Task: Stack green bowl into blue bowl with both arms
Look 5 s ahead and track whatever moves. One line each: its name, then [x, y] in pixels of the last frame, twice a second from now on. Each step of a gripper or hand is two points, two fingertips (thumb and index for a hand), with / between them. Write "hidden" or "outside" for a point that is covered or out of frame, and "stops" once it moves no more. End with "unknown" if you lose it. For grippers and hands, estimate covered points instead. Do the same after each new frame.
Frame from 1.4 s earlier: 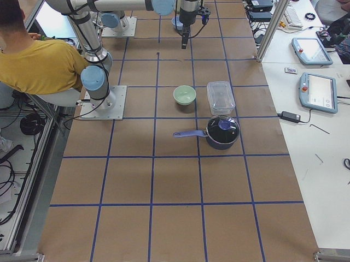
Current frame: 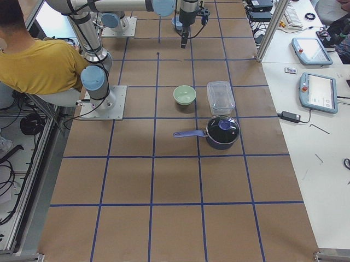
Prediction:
blue bowl: [180, 23] [180, 23] [180, 23] [180, 23] [180, 23] [180, 23] hidden hidden [185, 37] [184, 41] [182, 47]
hand on the left: outside [34, 38]/[37, 35] [41, 38]/[44, 35] [49, 39]/[53, 35] [55, 38]/[58, 34] [60, 37]/[63, 32] outside outside outside outside outside
hand on the right: outside outside outside [56, 29]/[56, 24] [60, 37]/[61, 33] [63, 43]/[65, 40] [57, 37]/[59, 32] [55, 36]/[57, 31] [52, 34]/[54, 29] [52, 31]/[53, 26] [52, 27]/[54, 22]
robot's left gripper: outside outside outside outside outside [182, 8]/[183, 15] [181, 16]/[181, 21] [182, 22]/[182, 22] [185, 27]/[185, 27] [183, 39]/[183, 40] [181, 46]/[181, 46]
robot's right gripper: [184, 37]/[183, 48] [184, 36]/[183, 47] [184, 36]/[183, 48] [184, 37]/[183, 48] [184, 38]/[183, 49] [190, 49]/[189, 61] [197, 74]/[196, 86] [195, 86]/[193, 97] [192, 93]/[189, 104] [190, 96]/[187, 108] [189, 99]/[186, 108]

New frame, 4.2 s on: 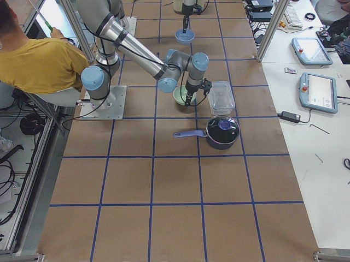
green bowl: [184, 95] [187, 95] [189, 94] [192, 93] [195, 90] [198, 73] [202, 56] [195, 43] [188, 40] [185, 46] [183, 51]
blue bowl: [185, 37] [183, 43] [182, 49] [181, 54] stops
hand on the right: [51, 34]/[53, 28] [52, 30]/[53, 25] [53, 26]/[54, 21] [43, 16]/[44, 13] outside outside outside outside outside outside outside
robot's left gripper: [184, 32]/[184, 32] [182, 42]/[182, 43] [181, 47]/[181, 47] [180, 49]/[180, 50] [188, 34]/[189, 39] [195, 4]/[194, 10] outside stops
robot's right gripper: [190, 94]/[187, 105] [190, 97]/[186, 108] [188, 102]/[187, 106] [189, 103]/[189, 104] [192, 99]/[192, 100] [196, 91]/[196, 91] [202, 66]/[202, 67] [196, 46]/[196, 46] [185, 50]/[185, 50] [182, 54]/[182, 55] [180, 56]/[180, 57]

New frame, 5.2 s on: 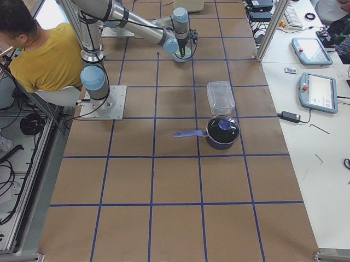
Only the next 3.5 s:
robot's right gripper: [182, 55]/[182, 56] [186, 48]/[187, 58] [192, 48]/[192, 59] [193, 49]/[192, 60] [183, 49]/[182, 59] [180, 43]/[179, 53] stops

